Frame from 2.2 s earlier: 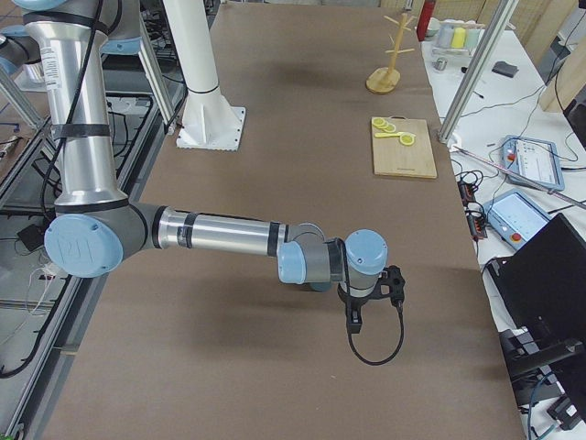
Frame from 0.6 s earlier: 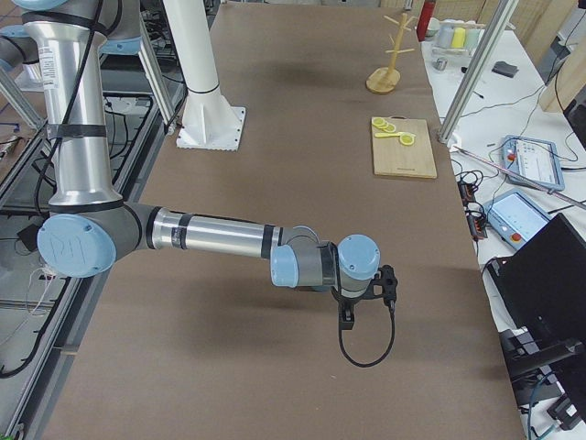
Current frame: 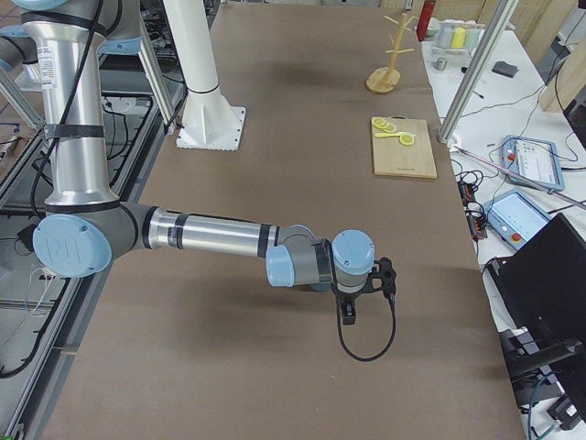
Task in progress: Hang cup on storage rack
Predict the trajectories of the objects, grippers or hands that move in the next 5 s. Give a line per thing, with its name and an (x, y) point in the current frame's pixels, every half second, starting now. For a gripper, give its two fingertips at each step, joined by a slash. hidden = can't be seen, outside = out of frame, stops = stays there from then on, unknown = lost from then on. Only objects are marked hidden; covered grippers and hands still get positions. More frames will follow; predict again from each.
dark teal cup: (320, 277) (320, 277) (320, 277) (320, 275) (322, 270) (323, 266) (327, 233) (333, 172) (330, 136) (318, 130) (305, 124)
robot's left gripper: outside outside outside outside outside outside outside outside/(344, 2) (348, 2)/(344, 9) (347, 5)/(343, 12) (346, 7)/(343, 14)
robot's right gripper: (343, 282)/(346, 315) (334, 278)/(337, 310) (328, 259)/(328, 288) (321, 266)/(322, 293) (319, 274)/(319, 292) (320, 279)/(320, 280) (336, 240)/(336, 241) (338, 171)/(337, 172) (322, 123)/(321, 124) (305, 115)/(304, 116) (299, 120)/(298, 121)

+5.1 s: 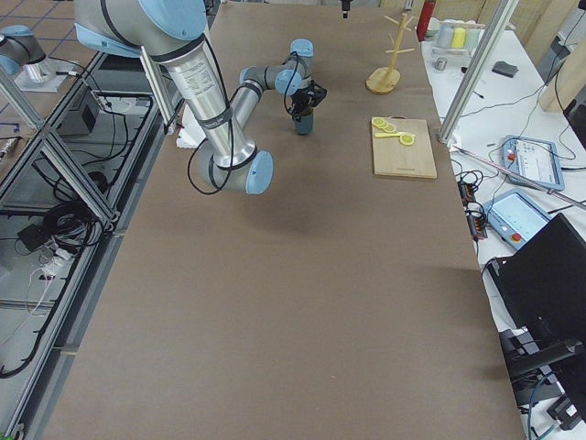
robot's left gripper: (346, 7)/(343, 14) (345, 11)/(343, 18) (342, 24)/(340, 29) (335, 44)/(329, 49) (326, 74)/(318, 80) (320, 84)/(311, 89) (308, 89)/(297, 96) (295, 98)/(283, 104) (291, 103)/(280, 109) (295, 102)/(283, 108) (299, 102)/(288, 108)
robot's right gripper: (298, 121)/(298, 121) (297, 121)/(296, 122) (302, 110)/(293, 120) (315, 116)/(305, 131) (329, 135)/(321, 152) (335, 146)/(328, 164) (339, 156)/(333, 173) (342, 159)/(336, 177) (341, 163)/(335, 181) stops

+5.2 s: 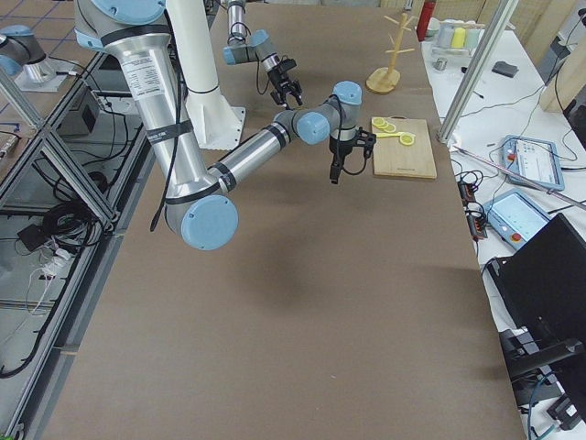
dark teal cup: hidden hidden (305, 118) (320, 107) (341, 86) (361, 65) (381, 47) (393, 41) (403, 38) (408, 35) (413, 33)
robot's left gripper: (299, 103)/(289, 109) (299, 105)/(290, 111) (298, 107)/(294, 109) (315, 96)/(312, 97) (338, 74)/(337, 74) (358, 49)/(359, 49) (372, 33)/(375, 33) (382, 30)/(385, 28) (396, 26)/(400, 22) (404, 22)/(407, 18) (405, 21)/(409, 17)

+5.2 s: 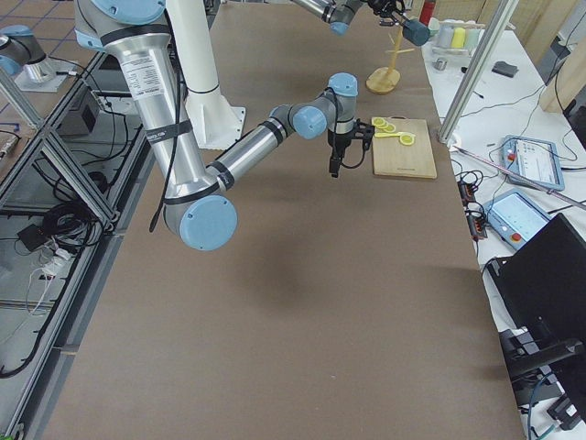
robot's left gripper: (404, 24)/(408, 20) (401, 27)/(404, 23) (397, 26)/(400, 22) (394, 25)/(397, 21) (393, 25)/(396, 22) (392, 26)/(395, 22) (392, 26)/(395, 22) (383, 28)/(396, 10) (372, 17)/outside (358, 22)/(365, 7) (358, 20)/(358, 13)

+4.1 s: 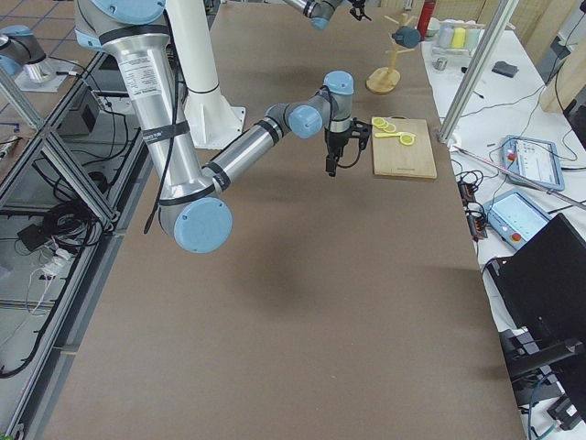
robot's left gripper: (371, 17)/outside (357, 22)/(363, 8) (358, 19)/(359, 12) (366, 7)/(364, 12) (366, 4)/(363, 14) (357, 3)/(355, 10) (342, 5)/(340, 11) (329, 1)/(327, 9) stops
robot's right gripper: (339, 157)/(332, 175) (340, 156)/(334, 174) (341, 156)/(335, 175) (346, 159)/(340, 178) (357, 177)/(355, 198) (364, 221)/(366, 246) (361, 250)/(365, 278) (353, 260)/(357, 290) (348, 266)/(353, 296) (344, 270)/(349, 300) (342, 271)/(347, 302)

